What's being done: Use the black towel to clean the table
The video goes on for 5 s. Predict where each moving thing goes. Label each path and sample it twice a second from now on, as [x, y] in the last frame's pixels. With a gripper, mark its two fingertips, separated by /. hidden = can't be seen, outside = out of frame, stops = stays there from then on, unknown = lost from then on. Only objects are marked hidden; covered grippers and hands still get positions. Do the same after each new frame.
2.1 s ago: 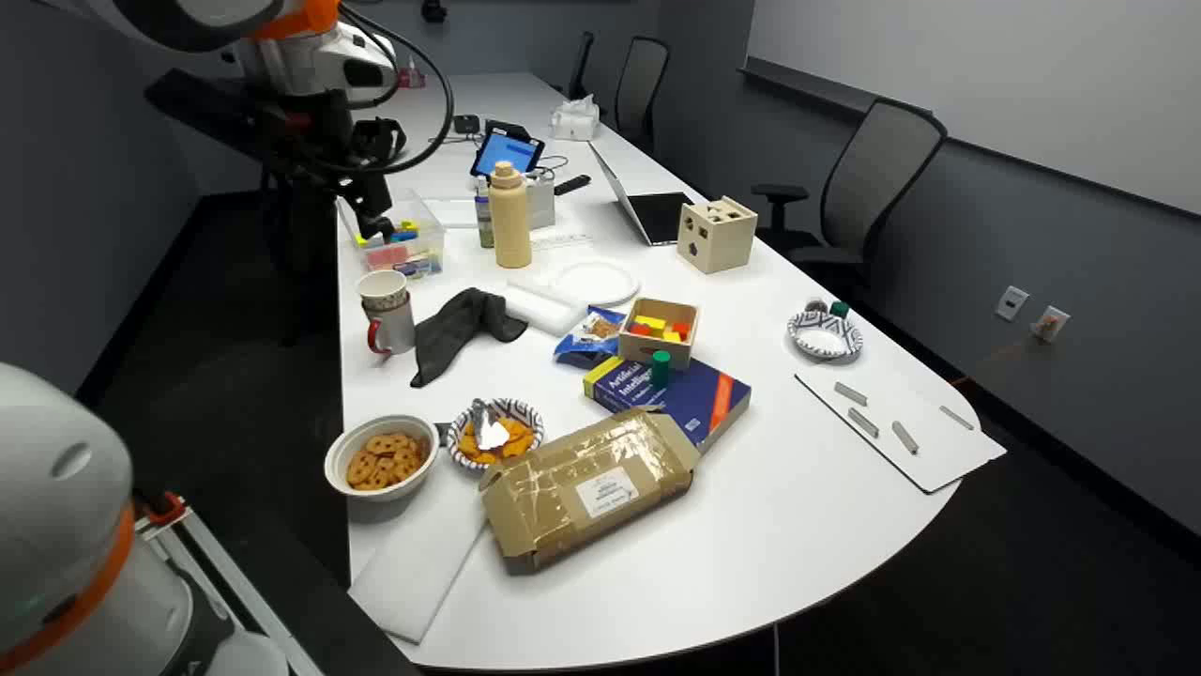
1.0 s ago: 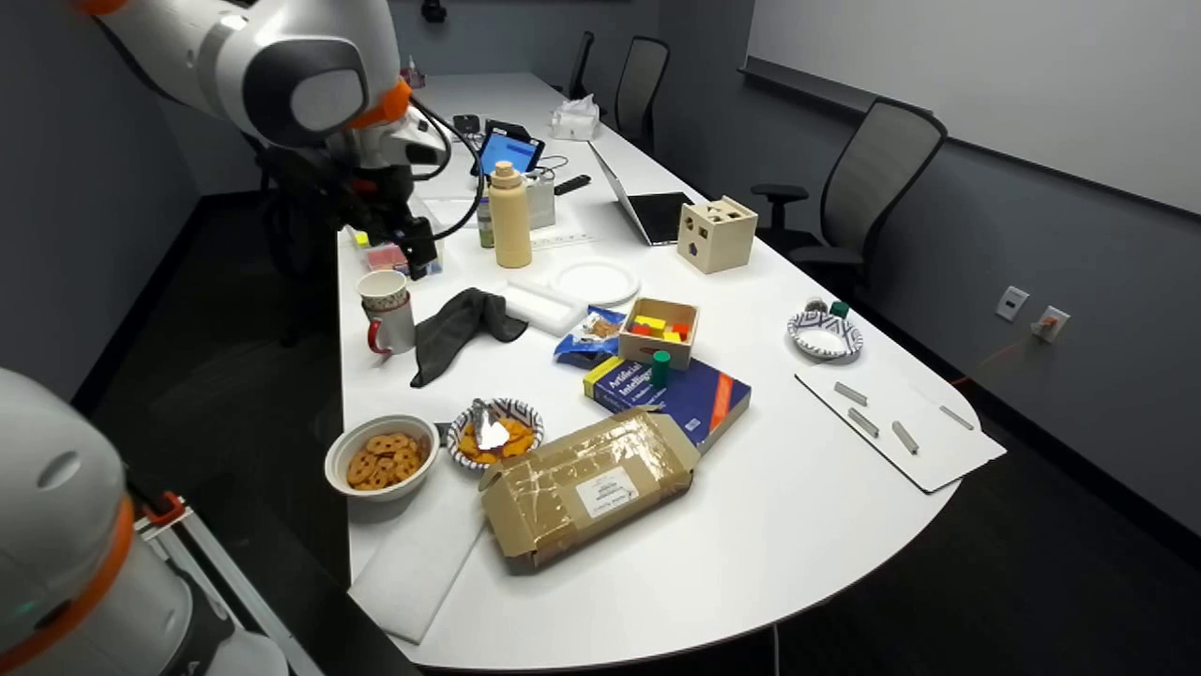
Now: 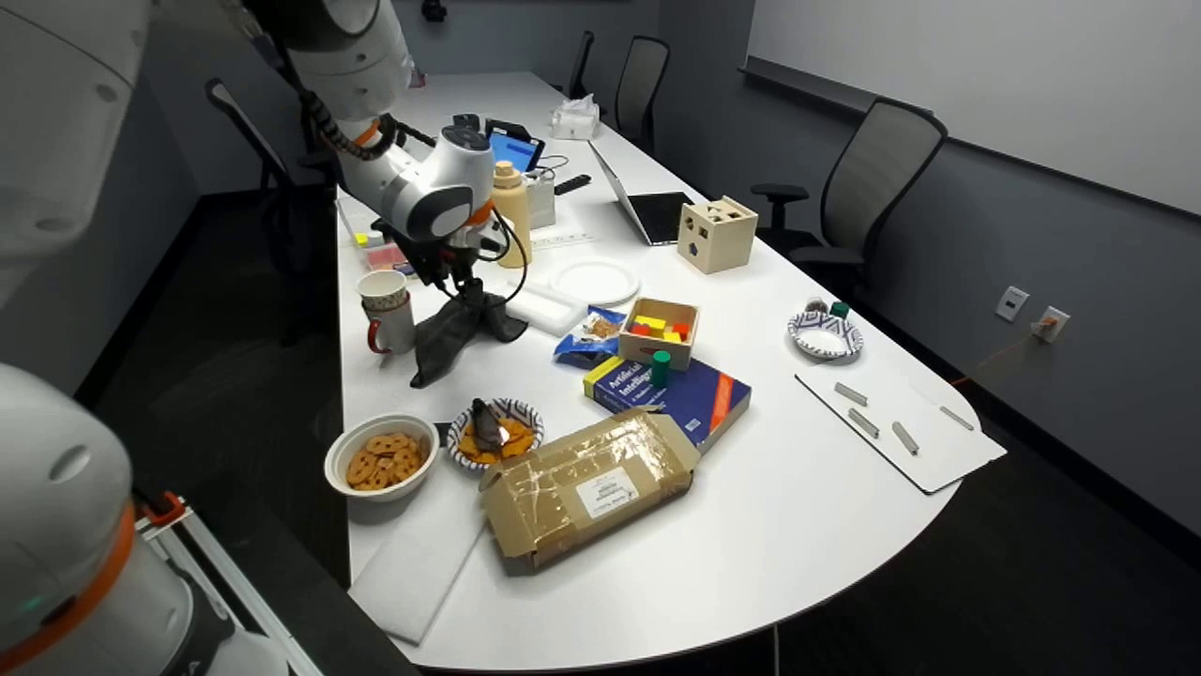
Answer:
black towel: [460, 330] [461, 331] [461, 332] [470, 338] [484, 347] [498, 356] [490, 356] [481, 357] [494, 369] [508, 380] [482, 379]
gripper: [466, 311]/[444, 281] [470, 322]/[450, 293] [467, 328]/[455, 313] [463, 330]/[462, 328] [477, 350]/[476, 349] [504, 365]/[504, 364] [511, 349]/[511, 348] [464, 361]/[464, 359] [493, 382]/[493, 381] [519, 388]/[519, 387] [471, 382]/[471, 380]

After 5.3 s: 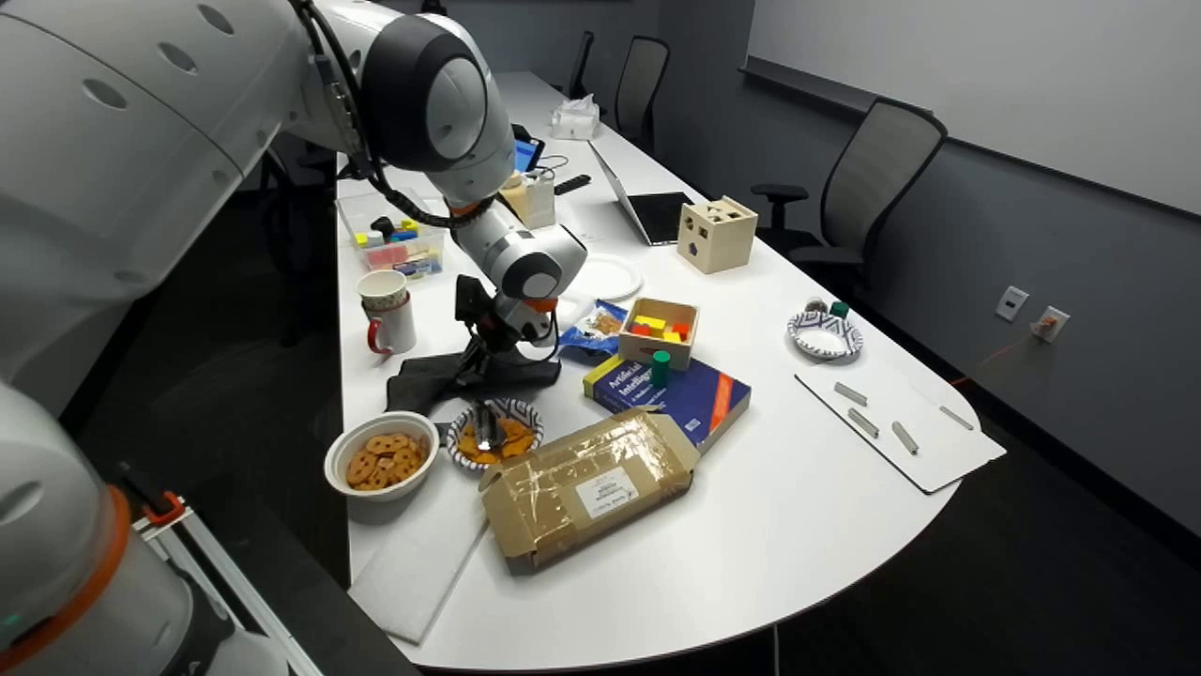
black towel: [467, 377] [490, 390] [493, 381] [438, 372] [417, 377] [471, 370] [493, 360] [478, 349] [463, 341] [467, 356] [509, 370]
gripper: [454, 391]/[454, 390] [481, 410]/[481, 409] [493, 394]/[493, 393] [439, 380]/[439, 378] [412, 387]/[411, 386] [462, 377]/[462, 375] [516, 366]/[516, 365] [489, 347]/[489, 346] [454, 348]/[454, 347] [465, 365]/[465, 363] [517, 381]/[517, 380]

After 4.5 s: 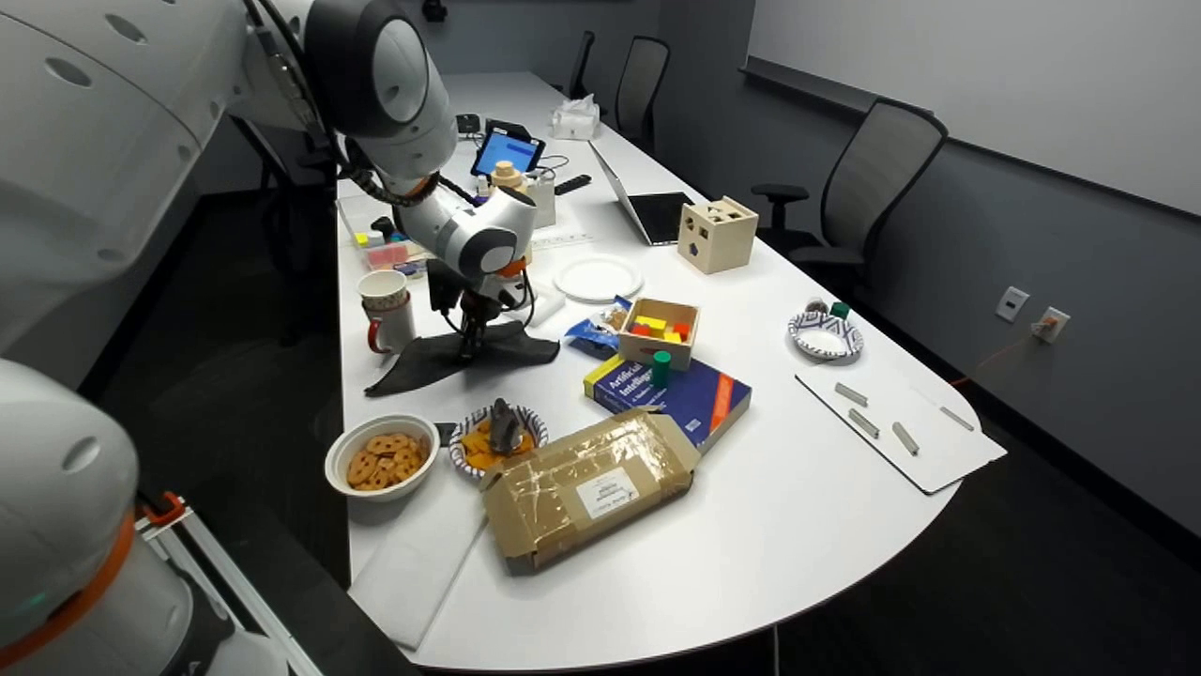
black towel: [463, 355] [510, 370] [501, 372] [461, 374] [435, 374] [489, 360] [487, 343] [477, 343] [475, 362] [445, 377] [451, 368]
gripper: [463, 363]/[463, 362] [514, 381]/[514, 380] [499, 379]/[499, 377] [423, 390]/[422, 388] [432, 382]/[431, 381] [502, 366]/[501, 364] [487, 349]/[487, 348] [474, 347]/[474, 346] [482, 369]/[482, 368] [438, 386]/[438, 385] [457, 380]/[456, 379]

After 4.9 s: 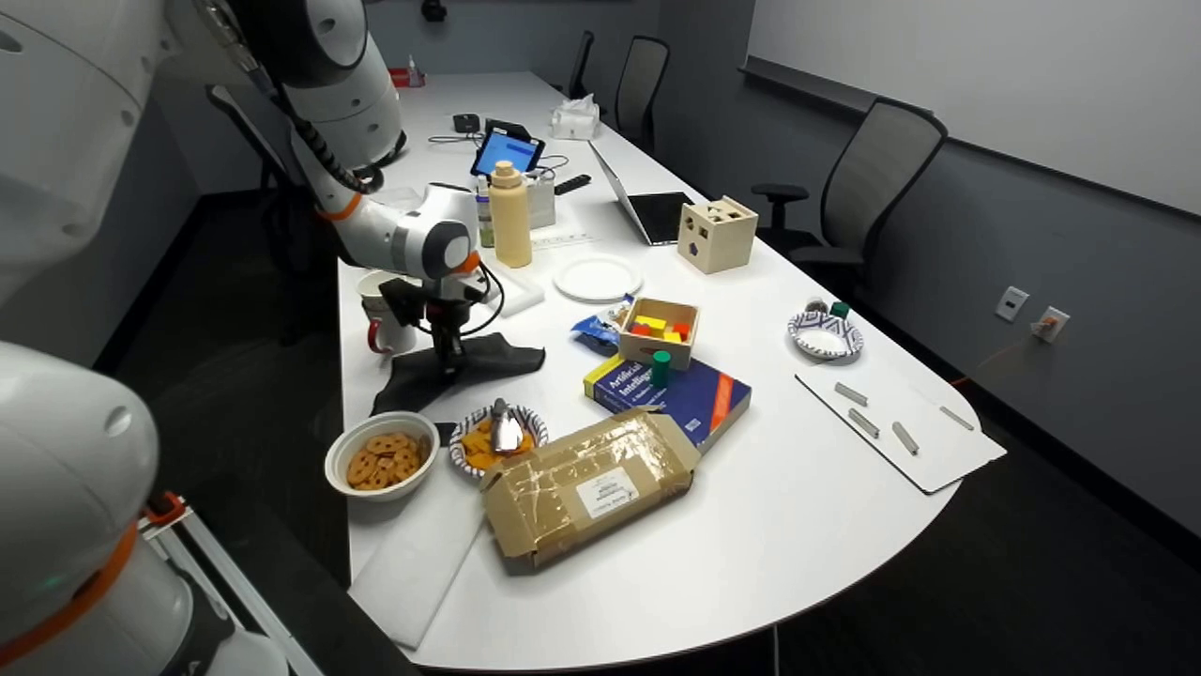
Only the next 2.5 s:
black towel: [448, 370] [470, 357] [488, 343] [479, 317] [464, 289] [469, 298]
gripper: [449, 381]/[448, 379] [498, 366]/[498, 365] [490, 347]/[490, 346] [474, 289]/[473, 288] [460, 255]/[459, 253] [455, 254]/[449, 241]

